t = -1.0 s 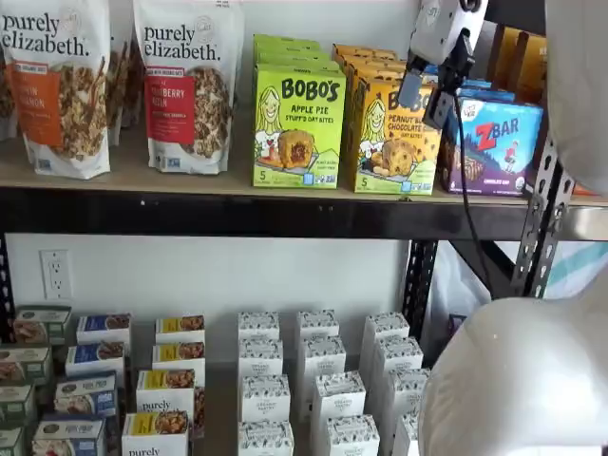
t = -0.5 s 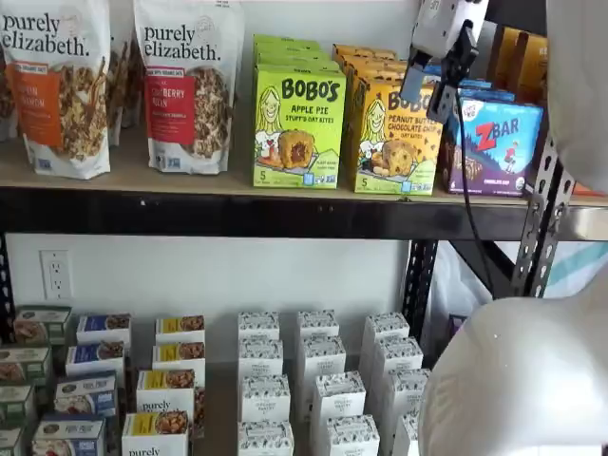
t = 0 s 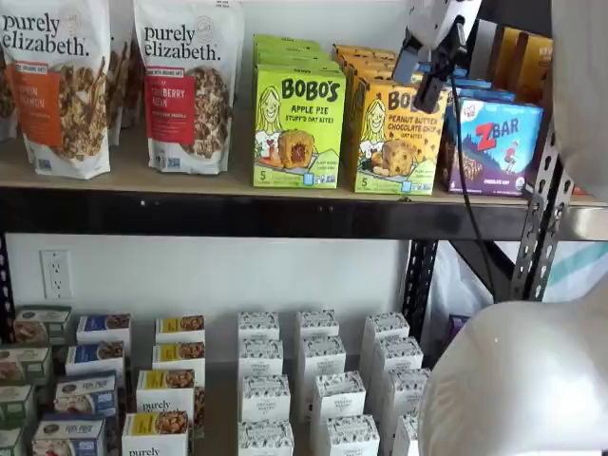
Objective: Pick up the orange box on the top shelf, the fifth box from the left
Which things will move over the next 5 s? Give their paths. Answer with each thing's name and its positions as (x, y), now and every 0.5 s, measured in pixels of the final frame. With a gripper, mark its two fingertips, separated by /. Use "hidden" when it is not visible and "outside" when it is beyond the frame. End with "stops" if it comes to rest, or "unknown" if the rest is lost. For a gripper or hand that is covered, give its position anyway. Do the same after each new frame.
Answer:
robot gripper: (400, 82)/(424, 111) (400, 70)/(420, 102) (400, 66)/(417, 100) (398, 78)/(414, 112) (396, 86)/(412, 120) (395, 91)/(411, 125) (396, 94)/(410, 127) (398, 96)/(410, 128) (400, 108)/(407, 126) stops

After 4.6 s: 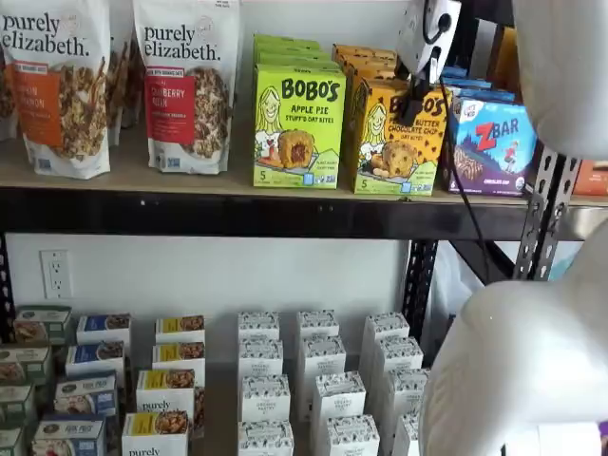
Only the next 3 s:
orange Bobo's peanut butter chocolate chip box: (398, 137) (398, 137) (397, 135) (401, 130) (415, 129) (426, 137) (436, 145)
robot gripper: (401, 112)/(406, 124) (400, 112)/(405, 124) (400, 111)/(405, 123) (402, 104)/(407, 117) (416, 100)/(422, 113) (426, 107)/(432, 120) (436, 113)/(443, 127)

